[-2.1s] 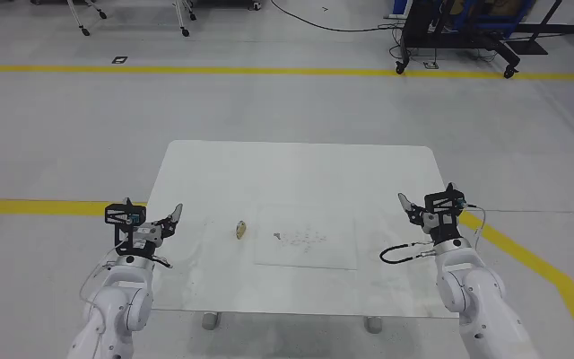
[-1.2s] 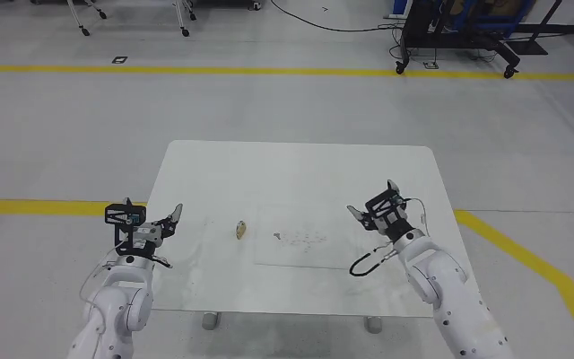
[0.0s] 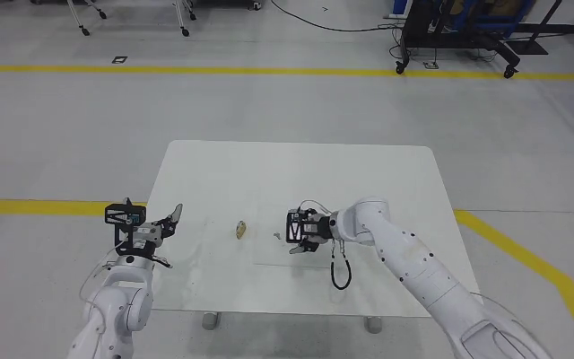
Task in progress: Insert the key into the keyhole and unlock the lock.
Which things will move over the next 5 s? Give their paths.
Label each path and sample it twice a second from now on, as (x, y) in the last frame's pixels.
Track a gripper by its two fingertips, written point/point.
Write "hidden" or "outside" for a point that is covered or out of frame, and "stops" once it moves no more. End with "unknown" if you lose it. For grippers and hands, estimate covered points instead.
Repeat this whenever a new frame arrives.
small silver key: (277, 236) (277, 236) hidden hidden hidden hidden hidden hidden hidden (298, 223) (301, 209)
clear plastic sheet: (306, 236) (305, 236) (302, 236) (298, 235) (298, 234) (307, 235) (314, 237) (318, 243) (322, 249) (326, 253) (326, 253)
robot's left gripper: (129, 200)/(186, 206) (129, 200)/(186, 206) (129, 200)/(186, 206) (129, 200)/(186, 206) (152, 203)/(201, 214) (201, 203)/(244, 230) (229, 206)/(268, 238) (243, 211)/(281, 243) (209, 190)/(254, 214) (194, 190)/(240, 213) (207, 193)/(234, 208)
robot's right gripper: (292, 257)/(293, 211) (279, 252)/(278, 218) (273, 238)/(273, 237) (266, 234)/(266, 234) (267, 230)/(267, 229) (276, 233)/(276, 232) (285, 231)/(285, 231) (293, 231)/(293, 230) (297, 229)/(297, 229) (296, 220)/(296, 220) (305, 203)/(305, 203)

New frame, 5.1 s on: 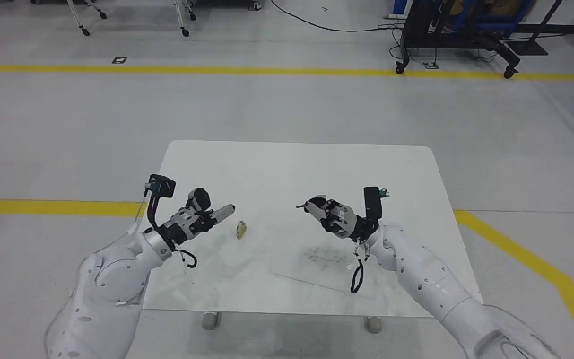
small silver key: (302, 206) (281, 215) (274, 216) (267, 217) (260, 218) (259, 217) (258, 214) (259, 222) (265, 241) (268, 246) (281, 227)
robot's left gripper: (207, 194)/(235, 209) (236, 205)/(237, 219) (252, 218)/(254, 228) (254, 219)/(258, 227) (257, 220)/(257, 221) (254, 220)/(254, 220) (251, 219)/(251, 219) (251, 223)/(251, 223) (260, 245)/(260, 245) (263, 249)/(263, 249) (262, 241)/(266, 246)
robot's right gripper: (305, 203)/(305, 203) (286, 212)/(286, 212) (269, 207)/(269, 207) (262, 212)/(262, 212) (261, 213)/(261, 213) (261, 213)/(261, 213) (278, 217)/(265, 208) (271, 227)/(268, 213) (281, 244)/(278, 235) (273, 246)/(271, 241) (277, 234)/(277, 233)

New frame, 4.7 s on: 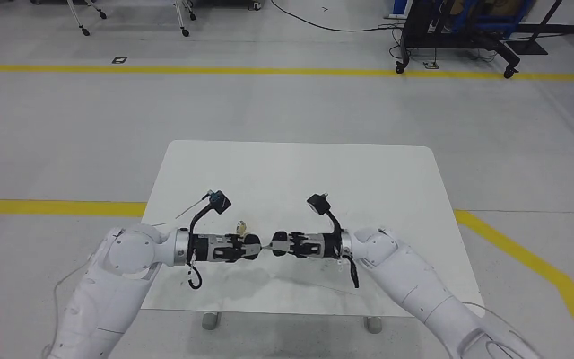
small silver key: (268, 247) (300, 215) (362, 191) (375, 191) stops
brass padlock: (241, 230) (241, 230) (241, 230) (241, 230) (242, 229) (243, 228) (244, 229) (246, 229) (247, 228) (251, 221) (255, 213)
robot's left gripper: (263, 248)/(263, 248) (242, 222)/(258, 234) (227, 212)/(248, 224) (235, 221)/(249, 229) (241, 229)/(242, 229) (248, 219)/(248, 220) (242, 222)/(243, 223) (243, 227)/(244, 227) (233, 221)/(258, 235) (244, 225)/(248, 227) (249, 217)/(250, 217)
robot's right gripper: (270, 245)/(270, 244) (309, 204)/(309, 204) (368, 194)/(368, 194) (381, 192)/(381, 192) stops

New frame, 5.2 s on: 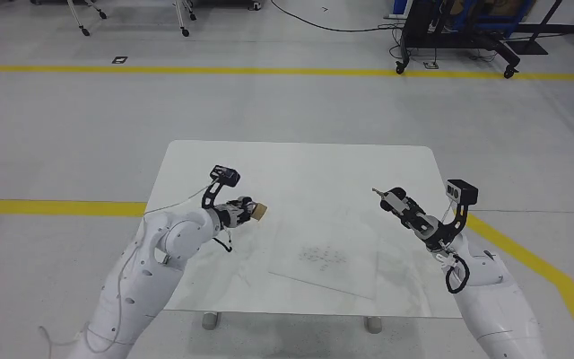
small silver key: (378, 192) (373, 188) (332, 168) (300, 170) (278, 177) (262, 189) (265, 192) (272, 200) (272, 198) (269, 192) (268, 190)
brass padlock: (257, 210) (265, 211) (270, 211) (265, 205) (256, 201) (256, 205) (251, 200) (253, 195) (256, 189) (257, 180) (257, 178)
robot's left gripper: (255, 206)/(255, 206) (264, 205)/(264, 205) (269, 206)/(269, 205) (265, 199)/(265, 199) (257, 197)/(257, 197) (260, 198)/(260, 198) (255, 189)/(255, 189) (260, 185)/(260, 185) (261, 170)/(261, 169) stops
robot's right gripper: (385, 194)/(385, 193) (380, 189)/(379, 188) (338, 170)/(338, 169) (306, 169)/(306, 169) (285, 178)/(285, 178) (266, 192)/(266, 192) (272, 192)/(272, 192) (280, 201)/(280, 201) (278, 198)/(278, 198) (272, 193)/(272, 193) (273, 188)/(274, 188)

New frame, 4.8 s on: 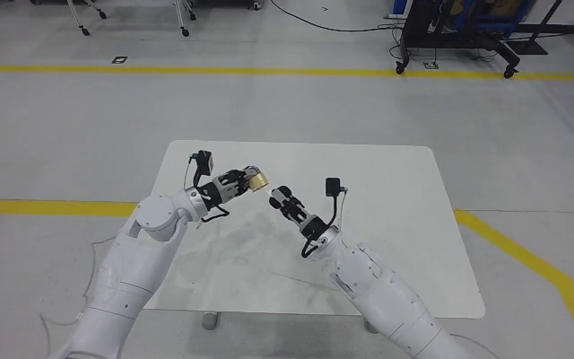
robot's right gripper: (273, 190)/(273, 190) (276, 187)/(276, 187) (267, 192)/(267, 192) (270, 189)/(270, 189) (271, 185)/(274, 187) (272, 187)/(282, 194) (277, 186)/(281, 195) (280, 182)/(269, 204) (264, 189)/(255, 204) (260, 193)/(258, 196) (260, 194)/(260, 194)

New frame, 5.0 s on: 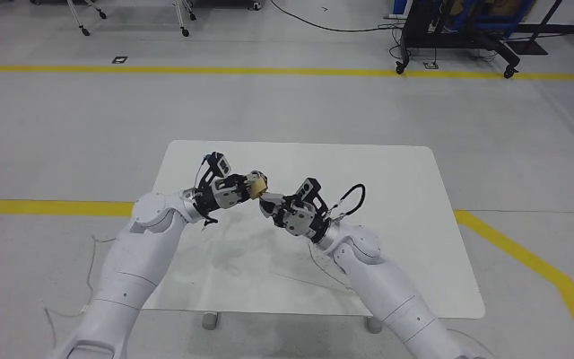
small silver key: (262, 197) (265, 195) (272, 198) (268, 210) (270, 212) (271, 214) (269, 215) (263, 212) (262, 213) (264, 213) (277, 206)
brass padlock: (257, 184) (258, 183) (263, 187) (266, 195) (267, 197) (267, 199) (265, 199) (258, 197) (257, 197) (260, 197) (265, 194)
robot's left gripper: (267, 177)/(267, 177) (264, 174)/(264, 173) (264, 173)/(264, 173) (276, 185)/(276, 185) (286, 199)/(286, 199) (286, 199)/(287, 199) (270, 182)/(270, 182) (263, 179)/(263, 179) stops
robot's right gripper: (260, 194)/(260, 194) (262, 190)/(261, 193) (320, 166)/(286, 195) (350, 166)/(314, 187) (317, 176)/(301, 200) (300, 184)/(291, 210) (289, 196)/(275, 221) (266, 221)/(266, 222) (263, 216)/(256, 226) (258, 215)/(258, 215) (278, 209)/(278, 209)

